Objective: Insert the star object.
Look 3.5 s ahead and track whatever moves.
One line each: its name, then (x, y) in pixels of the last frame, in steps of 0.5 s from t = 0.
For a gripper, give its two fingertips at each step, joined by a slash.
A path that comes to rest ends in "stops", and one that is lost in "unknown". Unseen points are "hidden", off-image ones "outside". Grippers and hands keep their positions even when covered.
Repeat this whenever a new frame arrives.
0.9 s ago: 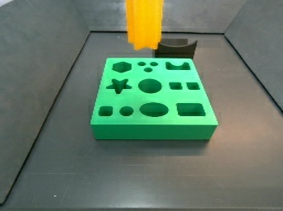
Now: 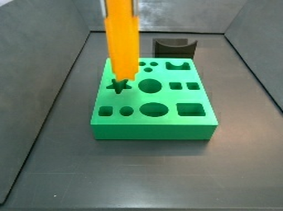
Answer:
orange star-shaped peg: (122, 37) (116, 50) (116, 53) (116, 53) (116, 53) (115, 60) (114, 68) (113, 74)
gripper: (133, 13)/(108, 14) (123, 36)/(102, 37) (122, 38)/(102, 37) (119, 40)/(101, 35) (118, 40)/(102, 34) (117, 49)/(103, 42) (116, 60)/(102, 53) (116, 66)/(103, 59)

